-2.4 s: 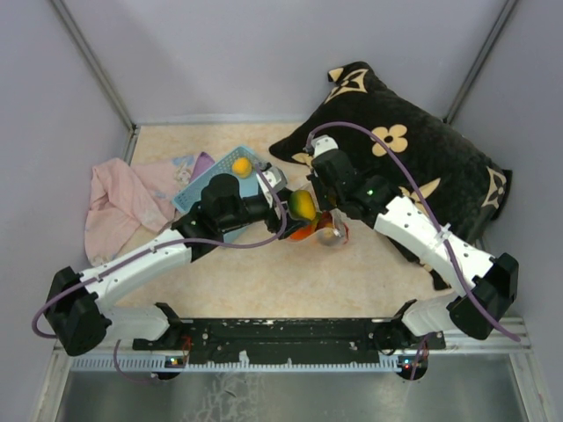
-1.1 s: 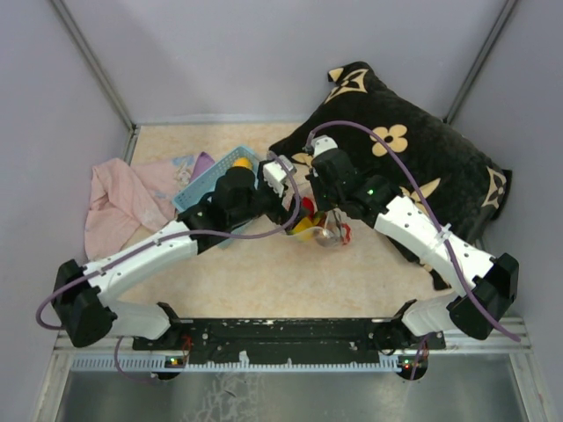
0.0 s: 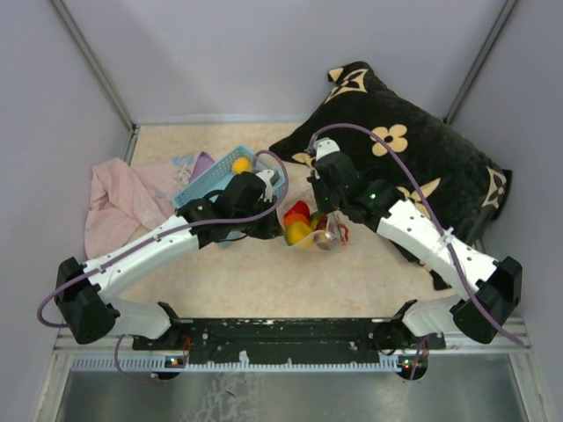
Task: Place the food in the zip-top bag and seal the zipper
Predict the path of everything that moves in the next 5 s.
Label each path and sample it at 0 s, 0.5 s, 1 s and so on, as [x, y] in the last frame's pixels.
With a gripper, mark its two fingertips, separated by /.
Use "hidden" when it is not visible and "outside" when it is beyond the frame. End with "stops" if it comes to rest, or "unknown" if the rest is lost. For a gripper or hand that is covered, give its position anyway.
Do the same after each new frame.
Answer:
clear polka-dot zip-top bag: [314, 219] [311, 222] [313, 223] [319, 221] [324, 221] stops
yellow-green mango: [298, 233] [300, 231] [303, 233] [310, 234] [315, 237] stops
robot's left gripper: [283, 232]/[283, 232] [290, 212]/[290, 212] [284, 219]/[284, 219] [283, 209]/[287, 210] [291, 207]/[291, 207] [293, 202]/[294, 202] [250, 192]/[268, 191] [231, 191]/[256, 188] [224, 185]/[249, 181] [226, 175]/[250, 171] [230, 165]/[252, 165]
robot's right gripper: [319, 198]/[320, 197] [337, 196]/[338, 196] [340, 202]/[341, 201] [338, 198]/[339, 197] [339, 200]/[340, 199] [348, 207]/[349, 207] [340, 195]/[341, 195] [336, 193]/[337, 193] stops

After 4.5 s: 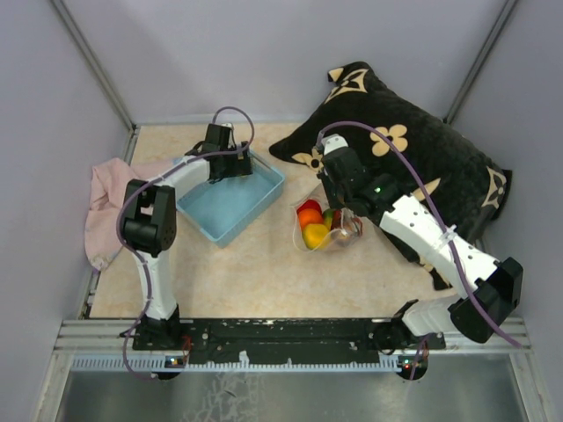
yellow lemon: [242, 164] [242, 168] [242, 170] [244, 174] [247, 179] [262, 190] [280, 203] [297, 215] [306, 215] [313, 212] [320, 210]
robot's left gripper: [226, 175]/[250, 171] [230, 165]/[252, 165] [234, 167]/[251, 168] [236, 170]/[253, 170] [240, 175]/[256, 175] [248, 174]/[261, 180] [273, 195]/[283, 212] [303, 204]/[310, 226] [311, 196]/[320, 217] [307, 190]/[320, 214] [279, 195]/[299, 209]

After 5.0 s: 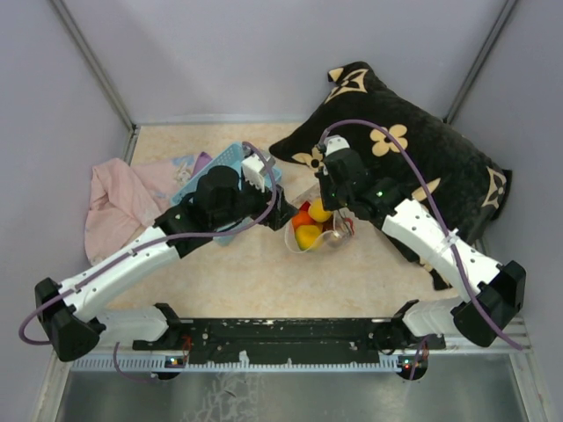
clear polka-dot zip-top bag: [318, 220] [313, 217] [308, 213] [301, 210] [299, 207] [298, 207] [298, 207] [300, 211] [302, 216] [303, 218] [304, 220]
yellow-green mango: [308, 236] [303, 230] [298, 224] [292, 222] [291, 220] [290, 221] [291, 222] [293, 225] [296, 229] stops
yellow lemon: [320, 210] [315, 208] [310, 207] [304, 206] [302, 205] [303, 204] [303, 205] [306, 208] [309, 212] stops
robot's left gripper: [277, 197]/[298, 210] [282, 225]/[295, 228] [285, 215]/[285, 215] [272, 212]/[272, 212] [274, 207]/[274, 207] [274, 207]/[274, 207] [276, 208]/[276, 208] [270, 203]/[272, 202] [258, 175]/[273, 181] [306, 193]/[311, 209] [314, 207]/[316, 222]
robot's right gripper: [324, 196]/[325, 195] [322, 196]/[323, 195] [318, 190]/[323, 189] [323, 195]/[342, 187] [322, 234]/[337, 220] [324, 228]/[338, 214] [323, 222]/[333, 212] [324, 217]/[325, 216] stops

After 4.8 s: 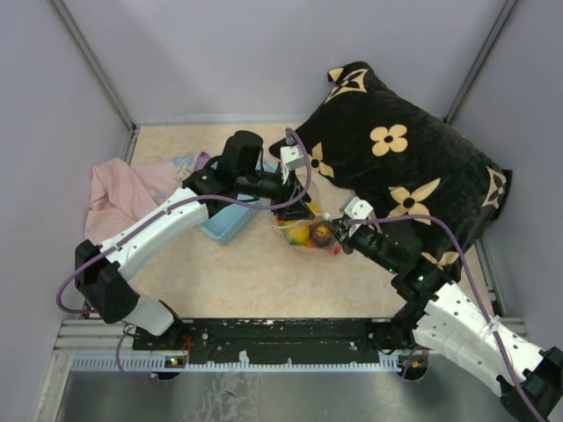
robot's left gripper: [311, 201]/[315, 216] [315, 218]/[315, 219] [314, 219]/[314, 219] [315, 217]/[315, 217] [316, 216]/[316, 216] [316, 215]/[316, 215] [315, 211]/[316, 218] [313, 190]/[312, 216] [324, 201]/[319, 222] [324, 216]/[323, 218] [319, 212]/[319, 212]
robot's right gripper: [324, 220]/[325, 220] [320, 217]/[322, 214] [318, 208]/[323, 203] [324, 218]/[327, 213] [321, 216]/[324, 212] [320, 218]/[324, 213] [325, 214]/[326, 213] [324, 216]/[324, 215] [323, 217]/[323, 216] [323, 217]/[324, 216] [328, 217]/[328, 216]

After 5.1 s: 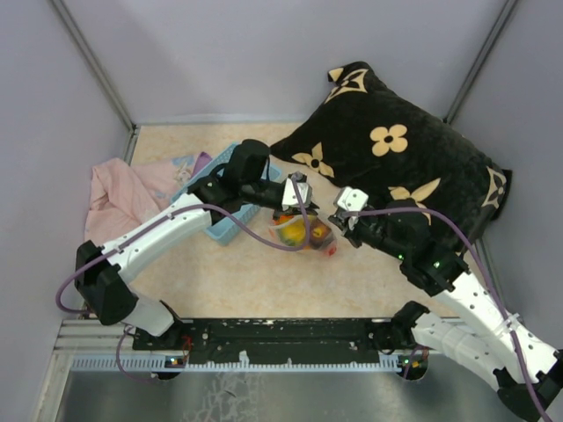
clear polka-dot zip-top bag: [303, 225] [301, 224] [300, 225] [301, 226] [305, 232] [304, 238] [302, 238] [313, 235] [321, 232] [324, 225] [325, 217]
yellow-green mango: [293, 231] [289, 231] [288, 230] [290, 229] [297, 227] [298, 229] [297, 230] [308, 226] [317, 223] [322, 215] [322, 207]
robot's left gripper: [317, 211]/[317, 211] [312, 211]/[312, 211] [314, 215]/[314, 215] [314, 213]/[314, 213] [308, 209]/[308, 209] [302, 211]/[302, 211] [303, 213]/[303, 213] [302, 211]/[302, 211] [287, 209]/[287, 209] [272, 210]/[272, 210] [272, 204]/[272, 204]
robot's right gripper: [329, 217]/[330, 216] [322, 225]/[328, 214] [313, 216]/[317, 206] [320, 213]/[321, 212] [339, 213]/[340, 212] [322, 218]/[330, 201] [309, 219]/[312, 209] [325, 210]/[325, 209] [338, 205]/[338, 204] [348, 196]/[349, 195] [350, 187]/[351, 186]

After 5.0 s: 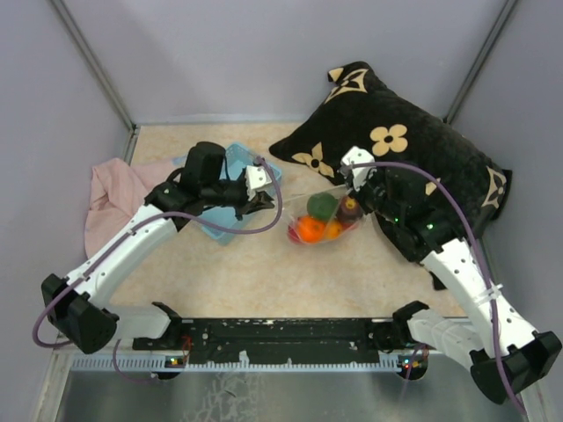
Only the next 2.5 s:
clear polka-dot zip-top bag: [325, 216] [325, 209] [325, 232] [329, 251] stops
yellow-green mango: [322, 207] [328, 201] [329, 234] [332, 262] stops
robot's left gripper: [273, 203]/[273, 203] [289, 184]/[290, 184] [276, 218]/[281, 231] [240, 190]/[263, 207] [179, 213]/[209, 216] [167, 238]/[194, 234]
robot's right gripper: [350, 186]/[351, 185] [352, 170]/[353, 170] [339, 219]/[347, 212] [352, 212]/[378, 200] [400, 207]/[433, 208] [407, 221]/[439, 223]

